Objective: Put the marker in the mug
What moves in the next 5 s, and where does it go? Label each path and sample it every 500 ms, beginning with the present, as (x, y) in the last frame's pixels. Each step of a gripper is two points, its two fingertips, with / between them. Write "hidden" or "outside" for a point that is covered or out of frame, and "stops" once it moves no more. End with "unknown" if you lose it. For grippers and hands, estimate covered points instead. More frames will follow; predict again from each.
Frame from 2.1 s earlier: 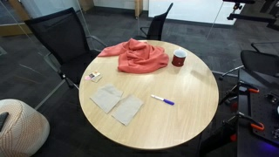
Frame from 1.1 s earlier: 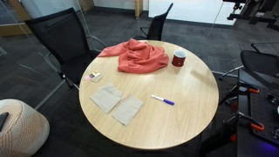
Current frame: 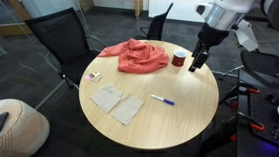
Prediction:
white marker with purple cap: (163, 99) (163, 99) (163, 99) (163, 99) (163, 99) (163, 99) (163, 99) (163, 99) (163, 99) (163, 99) (162, 93)
gripper: (193, 57)/(191, 70) (179, 68)/(176, 81) (171, 77)/(167, 90) (170, 78)/(166, 91) (167, 81)/(164, 94) (162, 86)/(158, 98) (160, 88)/(156, 99) (159, 89)/(155, 100) (159, 92)/(156, 100) (156, 96)/(156, 97) (155, 92)/(154, 94)

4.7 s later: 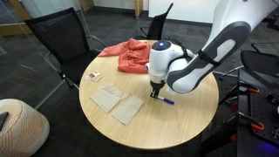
white marker with purple cap: (163, 99) (161, 88) (165, 73) (171, 57) (172, 48) (169, 46) (171, 43) (176, 41) (181, 38) hidden hidden
gripper: (156, 95)/(156, 97) (154, 86)/(153, 87) (158, 67)/(157, 69) (166, 47)/(165, 48) (166, 46)/(165, 47) (162, 41)/(161, 41) (166, 35)/(164, 36) (173, 32)/(171, 33) (182, 30)/(180, 30) (187, 26)/(185, 26) (188, 26)/(187, 26)

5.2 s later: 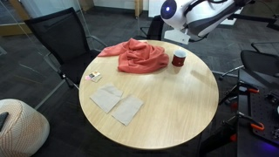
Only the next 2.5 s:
gripper: (189, 28)/(187, 27) (186, 31)/(185, 31) (185, 34)/(183, 34) (184, 38)/(182, 38) (184, 42)/(179, 42) (186, 40)/(174, 39)

